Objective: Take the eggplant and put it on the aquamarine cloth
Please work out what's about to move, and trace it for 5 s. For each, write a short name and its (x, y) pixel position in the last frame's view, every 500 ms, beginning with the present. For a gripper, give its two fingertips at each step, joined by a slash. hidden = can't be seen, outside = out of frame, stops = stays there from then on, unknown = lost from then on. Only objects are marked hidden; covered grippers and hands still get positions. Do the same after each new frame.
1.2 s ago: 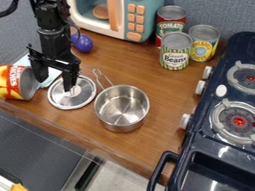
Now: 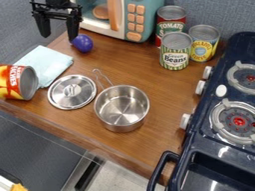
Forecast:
purple toy eggplant: (82, 42) (82, 42) (83, 42) (85, 40) (83, 39) (79, 45) (68, 53) (63, 61) (68, 72) (58, 59) (47, 49)
black robot gripper: (46, 37)/(73, 41) (53, 44)/(77, 41) (63, 49)/(85, 42) (74, 50)/(93, 42) (73, 45)/(92, 42) (69, 50)/(89, 49) (56, 57)/(79, 58) (51, 63)/(74, 68) (57, 71)/(79, 80) (48, 60)/(69, 65) (37, 52)/(58, 55)

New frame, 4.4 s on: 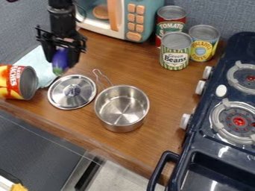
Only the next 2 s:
purple toy eggplant: (60, 61) (49, 51) (43, 53) (43, 61) (43, 61)
black robot gripper: (50, 62)/(72, 67) (39, 54)/(60, 57) (30, 52)/(53, 55) (28, 56)/(53, 60) (27, 58)/(53, 64)

